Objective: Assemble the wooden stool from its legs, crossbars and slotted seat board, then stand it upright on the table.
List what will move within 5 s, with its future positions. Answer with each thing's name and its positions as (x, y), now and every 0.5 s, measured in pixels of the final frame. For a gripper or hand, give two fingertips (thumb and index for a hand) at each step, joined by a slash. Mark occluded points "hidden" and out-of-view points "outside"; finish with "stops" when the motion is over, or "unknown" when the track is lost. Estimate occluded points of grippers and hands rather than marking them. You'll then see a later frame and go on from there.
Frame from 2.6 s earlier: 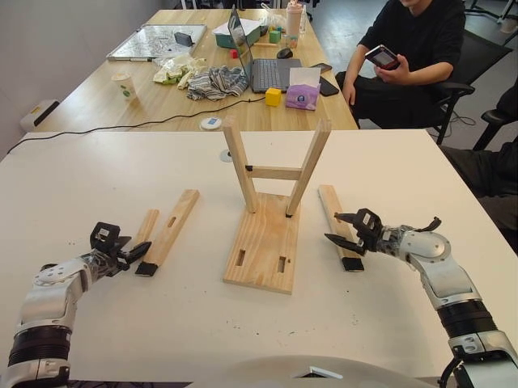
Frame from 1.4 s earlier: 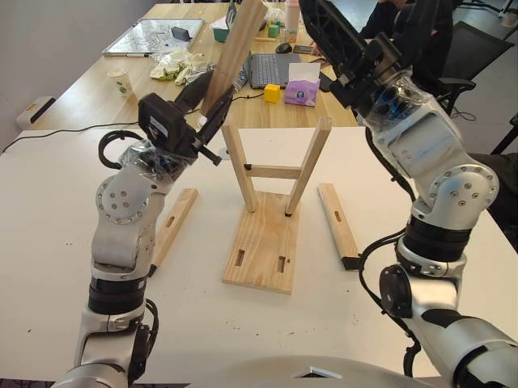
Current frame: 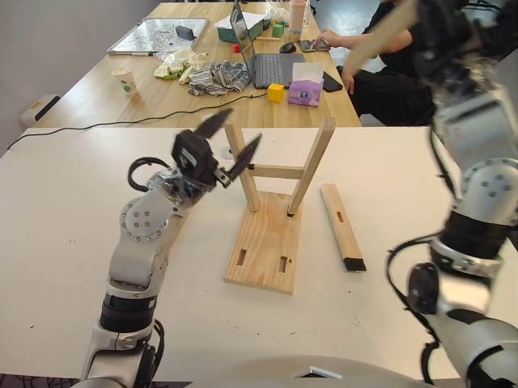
short wooden crossbar: (387, 31) (356, 191) (354, 194) (352, 196) (359, 197) (365, 198) (370, 198) (372, 197) (375, 196) (412, 133) (438, 106)
wooden leg with black tip: (340, 227) (340, 227) (338, 228) (337, 228) (347, 226) (357, 224) (363, 222) (363, 221) (364, 220) (385, 148) (400, 111)
left gripper: (232, 108)/(261, 134) (168, 74)/(206, 89) (164, 74)/(202, 87) (160, 74)/(197, 86) (158, 77)/(195, 88) (156, 80)/(193, 90) (154, 86)/(190, 94) (152, 95)/(187, 102) (151, 105)/(185, 110) (166, 116)/(197, 119) (188, 123)/(215, 124)
right gripper: (411, 0)/(421, 0) (368, 174)/(359, 171) (366, 177)/(357, 175) (364, 180)/(355, 179) (370, 184)/(360, 182) (375, 188)/(364, 185) (379, 196)/(367, 193) (381, 210)/(366, 210) (383, 224)/(365, 227) (402, 172)/(382, 176) (418, 138)/(398, 145)
hand on the right: (320, 44)/(315, 42) (308, 39)/(300, 44) (325, 64)/(321, 72) (341, 89)/(342, 99) (342, 90)/(344, 101) (343, 92)/(345, 103) (344, 93)/(345, 103) (342, 91)/(344, 102) (341, 90)/(343, 101) stops

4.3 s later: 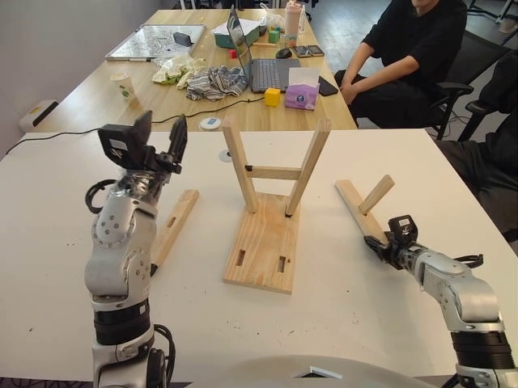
short wooden crossbar: (376, 195) (465, 41) (397, 203) (390, 202) (389, 199) (387, 196) (429, 103) (330, 53) (309, 59) (300, 61) (271, 56)
wooden leg with black tip: (364, 219) (415, 40) (376, 216) (373, 221) stops
left gripper: (150, 111)/(183, 115) (190, 124)/(217, 124) (185, 123)/(211, 124) (185, 124)/(211, 125) (186, 126)/(212, 127) (186, 127)/(212, 128) (179, 130)/(202, 128) (202, 31)/(211, 21) (231, 40)/(241, 31) (242, 44)/(252, 36) (217, 40)/(227, 32)
right gripper: (384, 233)/(364, 237) (429, 80)/(408, 86) (401, 226)/(382, 234) (394, 217)/(373, 228) (392, 202)/(376, 208) (390, 186)/(378, 189) (445, 82)/(434, 84) (343, 35)/(342, 24) (321, 40)/(319, 29) (310, 43)/(308, 32) (316, 56)/(318, 42)

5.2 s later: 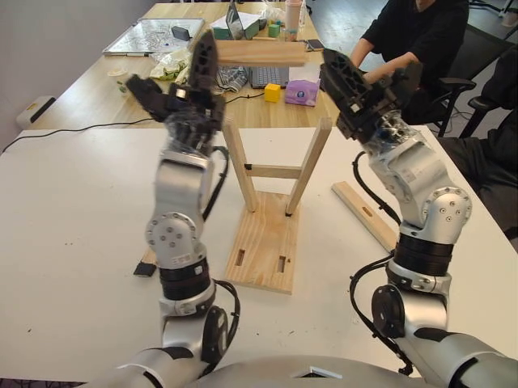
short wooden crossbar: (253, 53) (178, 161) (152, 205) (156, 201) (156, 206) (155, 210) stops
left gripper: (202, 37)/(210, 29) (150, 143)/(160, 141) (134, 187)/(144, 186) (138, 184)/(148, 182) (143, 188)/(153, 188) (145, 196)/(157, 198) (144, 201)/(158, 205) (143, 207)/(160, 213) (134, 243)/(158, 257) (129, 247)/(151, 259) (135, 250)/(153, 257)
right gripper: (321, 65)/(325, 49) (371, 79)/(377, 69) (386, 89)/(391, 81) (378, 97)/(381, 89) (376, 101)/(378, 93) (379, 107)/(381, 99) (385, 116)/(387, 108) (391, 125)/(393, 117) (399, 127)/(401, 120) (388, 126)/(390, 119) (389, 120)/(391, 112)

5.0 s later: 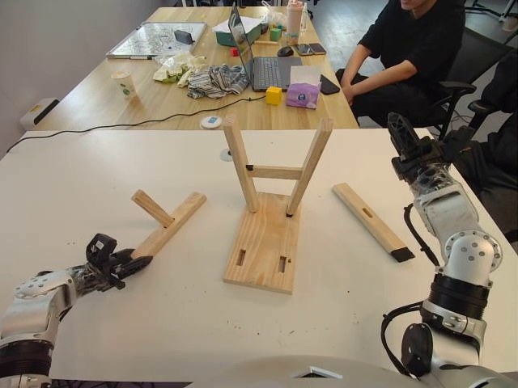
short wooden crossbar: (153, 209) (193, 141) (233, 73) (273, 5) (272, 9) (262, 33) (253, 153) (252, 218) (283, 212) (276, 214) (265, 203)
wooden leg with black tip: (164, 232) (210, 170) (257, 109) (303, 47) (303, 58) (312, 72) (301, 163) (295, 216) (325, 230) (322, 225) (312, 208)
slotted seat board with two attached legs: (270, 218) (270, 218) (270, 218) (270, 218) (270, 218) (270, 218) (270, 218) (270, 218) (258, 200) (260, 196) (260, 195)
left gripper: (135, 250)/(153, 257) (180, 199)/(197, 204) (224, 148)/(240, 151) (269, 97)/(284, 99) (270, 108)/(285, 110) (252, 172)/(260, 184) (217, 228)/(221, 246) (204, 242)/(206, 259) (206, 237)/(208, 254) (204, 235)/(208, 250) (204, 234)/(210, 246)
right gripper: (389, 120)/(391, 112) (362, 92)/(369, 75) (335, 64)/(346, 37) (308, 36)/(324, 0) (310, 35)/(319, 0) (310, 51)/(311, 25) (289, 151)/(284, 153) (280, 207)/(275, 226) (307, 220)/(299, 238) (301, 217)/(297, 236) (294, 204)/(291, 224)

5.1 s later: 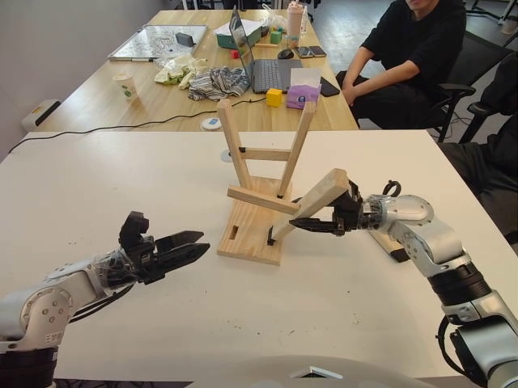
short wooden crossbar: (263, 200) (265, 196) (276, 182) (278, 183) (275, 202) (270, 202) (264, 202) stops
wooden leg with black tip: (310, 205) (311, 201) (322, 190) (325, 192) (322, 207) (315, 203) (307, 200) stops
wooden leg with black tip: (372, 221) (372, 221) (372, 221) (372, 221) (372, 221) (372, 221) (372, 221) (372, 221) (374, 220) (368, 126) (351, 37)
slotted seat board with two attached legs: (261, 195) (265, 195) (267, 195) (266, 195) (265, 195) (267, 192) (269, 189) stops
left gripper: (204, 234)/(210, 246) (202, 232)/(210, 244) (202, 231)/(210, 243) (202, 230)/(210, 242) (202, 230)/(210, 242) (204, 230)/(212, 242) (206, 231)/(214, 243) (204, 231)/(213, 243) (202, 228)/(211, 239) (209, 152)/(222, 159) (226, 70)/(242, 73)
right gripper: (292, 201)/(289, 221) (296, 199)/(291, 217) (307, 189)/(299, 207) (309, 191)/(302, 209) (306, 205)/(300, 225) (303, 204)/(296, 224) (301, 202)/(292, 223) (360, 189)/(343, 205) (379, 207)/(362, 217) (377, 112)/(359, 122) (363, 18)/(346, 32)
hand on the left: (350, 91)/(345, 96) (352, 92)/(346, 97) (350, 90)/(344, 95) (349, 89)/(343, 94) (348, 89)/(342, 94) (349, 91)/(343, 96) (350, 93)/(344, 97) (350, 89)/(344, 94) (350, 87)/(344, 92) (350, 84)/(344, 88) (350, 81)/(343, 85)

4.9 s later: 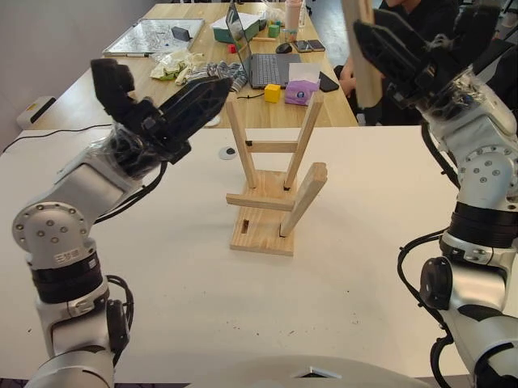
short wooden crossbar: (261, 202) (261, 202) (261, 202) (261, 202) (261, 202) (261, 202) (261, 202) (261, 202) (268, 204) (273, 204) (275, 204)
wooden leg with black tip: (305, 199) (305, 199) (305, 199) (305, 199) (305, 199) (305, 199) (305, 199) (305, 199) (313, 199) (319, 199) (320, 198)
wooden leg with black tip: (361, 32) (313, 57) (293, 68) (292, 73) (265, 68) (153, 115) (178, 161) (198, 177) (202, 194) (205, 201) (209, 198)
left gripper: (217, 78)/(232, 80) (264, 41)/(281, 45) (287, 43)/(307, 49) (289, 56)/(310, 65) (257, 33)/(277, 35) (149, 106)/(157, 102) (173, 157)/(179, 151) (191, 172)/(198, 167) (194, 192)/(208, 191) (198, 202)/(216, 206) (205, 201)/(222, 208)
right gripper: (373, 11)/(355, 23) (324, 48)/(312, 68) (304, 65)/(294, 89) (303, 74)/(292, 100) (308, 62)/(303, 81) (336, 36)/(330, 47) (331, 50)/(326, 58) (322, 63)/(318, 72) (320, 67)/(316, 76) (322, 70)/(316, 79) (322, 75)/(316, 86)
hand on the left: (350, 81)/(343, 85) outside outside outside outside outside outside outside outside outside (330, 56)/(316, 51)
second person's hand: outside outside outside outside outside outside outside (456, 90)/(445, 95) (461, 96)/(452, 99) (461, 100)/(454, 103) (456, 100)/(448, 105)

